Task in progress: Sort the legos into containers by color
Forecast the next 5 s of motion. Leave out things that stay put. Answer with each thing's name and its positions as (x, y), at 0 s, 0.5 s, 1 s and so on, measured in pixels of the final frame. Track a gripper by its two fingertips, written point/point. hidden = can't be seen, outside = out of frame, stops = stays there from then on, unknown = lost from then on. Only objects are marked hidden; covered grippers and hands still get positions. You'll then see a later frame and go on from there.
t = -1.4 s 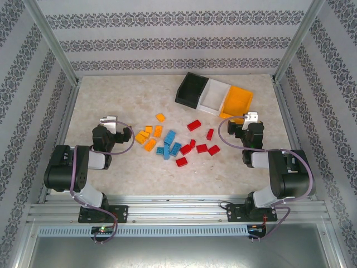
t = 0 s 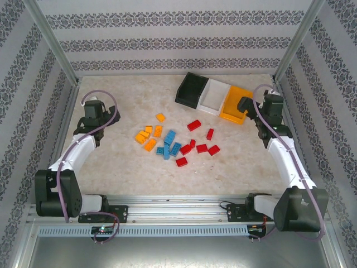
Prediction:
small red brick: (210, 134) (210, 134) (210, 134) (211, 134) (214, 129) (225, 112) (231, 109) (227, 109) stops
robot's left gripper: (94, 119)/(113, 111) (119, 124)/(136, 117) (123, 133)/(140, 128) (120, 137)/(138, 132) (121, 139)/(139, 133) (128, 138)/(145, 131) (129, 137)/(146, 130) (133, 135)/(149, 129) (141, 131)/(158, 127) (136, 138)/(153, 133) (133, 140)/(150, 134)
robot's right gripper: (244, 101)/(261, 110) (216, 129)/(233, 136) (207, 136)/(220, 140) (208, 132)/(214, 135) (211, 129)/(216, 131) (226, 107)/(231, 110) (230, 106)/(235, 109) (232, 97)/(242, 103) (214, 137)/(228, 143) (212, 144)/(222, 157) (213, 143)/(221, 155)

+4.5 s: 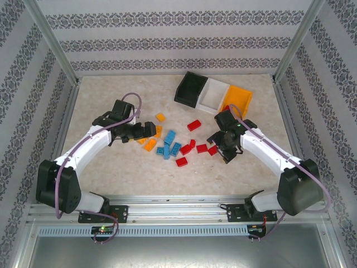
red brick: (214, 150) (214, 150) (214, 151) (218, 146) (224, 125) (231, 104) (234, 102) (235, 109) (238, 113) hidden hidden
robot's left gripper: (136, 137)/(154, 133) (134, 139)/(151, 133) (131, 145)/(148, 139) (134, 140)/(151, 133) (133, 144)/(150, 137) (136, 140)/(153, 134) (137, 134)/(155, 131) (138, 133)/(156, 132) (137, 134)/(155, 133) (148, 131)/(166, 132) (141, 137)/(160, 138)
robot's right gripper: (212, 145)/(222, 158) (214, 143)/(221, 155) (211, 147)/(218, 156) (216, 149)/(219, 155) (227, 125)/(230, 131) (232, 93)/(236, 98) (233, 100)/(238, 103) (236, 104)/(243, 108) (235, 105)/(244, 110) (204, 114)/(215, 120) (191, 122)/(201, 131)

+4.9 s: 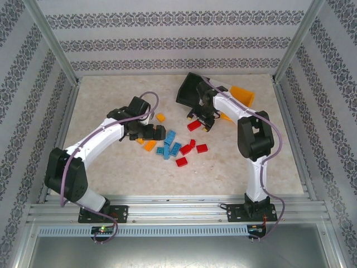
long red brick: (194, 125) (192, 127) (196, 126) (222, 112) (235, 105) (239, 103) (242, 102) stops
robot's left gripper: (144, 137)/(162, 137) (139, 138)/(158, 139) (140, 139)/(159, 141) (145, 137)/(163, 137) (144, 139)/(162, 137) (136, 142)/(155, 138) (129, 141)/(145, 135) (146, 124)/(157, 118) (155, 116)/(165, 111) (153, 121)/(163, 116) (154, 121)/(160, 118)
robot's right gripper: (192, 121)/(203, 129) (189, 123)/(199, 132) (192, 125)/(196, 129) (211, 111)/(215, 116) (235, 101)/(240, 105) (237, 97)/(245, 102) (234, 100)/(245, 107) (219, 130)/(231, 136) (216, 138)/(228, 144) (213, 141)/(224, 148) (213, 142)/(223, 149)

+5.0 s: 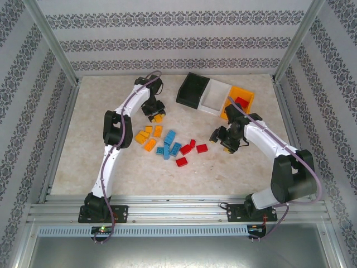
small orange brick: (158, 118) (175, 98) (189, 80) (194, 89) (197, 92) stops
long orange brick: (158, 131) (158, 131) (158, 131) (158, 131) (158, 131) (158, 131) (158, 131) (158, 131) (158, 131) (159, 131) (170, 113)
robot's left gripper: (155, 121)/(160, 118) (172, 99)/(176, 96) (187, 80)/(190, 76) (187, 86)/(191, 79) (176, 92)/(183, 85) (142, 119)/(156, 116) (156, 127)/(166, 127) (155, 126)/(164, 128) (154, 129)/(163, 131) (155, 132)/(161, 133) (167, 115)/(171, 115)
robot's right gripper: (213, 142)/(223, 149) (214, 146)/(225, 153) (218, 155)/(229, 162) (220, 156)/(231, 164) (216, 156)/(227, 163) (194, 148)/(206, 152) (195, 148)/(207, 153) (200, 150)/(212, 155) (201, 150)/(213, 156) (203, 151)/(214, 156) (207, 152)/(218, 158)

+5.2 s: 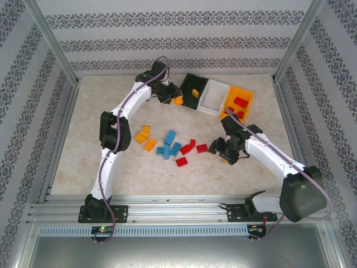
long orange brick: (178, 100) (184, 96) (190, 92) (196, 87) stops
long orange brick: (150, 145) (150, 145) (150, 145) (150, 145) (150, 145) (150, 145) (150, 145) (150, 145) (150, 145) (150, 145) (173, 114)
orange brick: (140, 138) (140, 138) (140, 138) (140, 138) (140, 138) (140, 138) hidden hidden hidden (131, 136) hidden
robot's left gripper: (176, 100)/(180, 98) (188, 88)/(190, 82) (189, 86)/(191, 78) (188, 89)/(191, 81) (167, 94)/(177, 90) (138, 135)/(150, 134) (144, 141)/(155, 140) (145, 145)/(156, 145) (146, 146)/(156, 146) (148, 147)/(154, 147) (175, 103)/(179, 101)
robot's right gripper: (212, 153)/(223, 160) (217, 155)/(227, 163) (217, 156)/(228, 164) (218, 155)/(228, 163) (210, 149)/(220, 157) (199, 150)/(211, 156) (199, 150)/(211, 156) (199, 151)/(211, 156) (200, 150)/(212, 156) (201, 150)/(212, 156) (209, 151)/(220, 158)

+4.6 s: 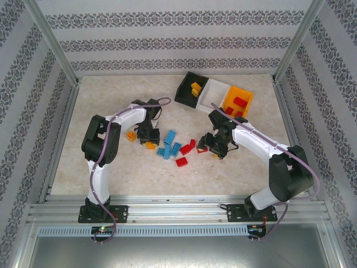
red brick: (202, 149) (202, 149) (202, 149) (202, 149) (202, 149) (202, 149) (203, 149) (206, 147) (219, 125) (232, 103) (238, 103)
long orange brick: (151, 144) (181, 103) (188, 92) stops
robot's left gripper: (149, 145)/(155, 146) (181, 96)/(185, 94) (189, 94)/(193, 87) (188, 92)/(193, 84) (173, 94)/(182, 89) (150, 122)/(159, 116) (147, 120)/(157, 114) (146, 121)/(155, 115) (150, 122)/(160, 117) (154, 136)/(166, 135) (152, 138)/(164, 138)
robot's right gripper: (201, 150)/(213, 156) (211, 152)/(222, 160) (224, 159)/(234, 168) (220, 160)/(230, 169) (201, 148)/(213, 153) (197, 150)/(210, 150) (196, 149)/(208, 148) (202, 148)/(210, 148) (223, 119)/(230, 123) (234, 96)/(238, 103) (234, 90)/(239, 100)

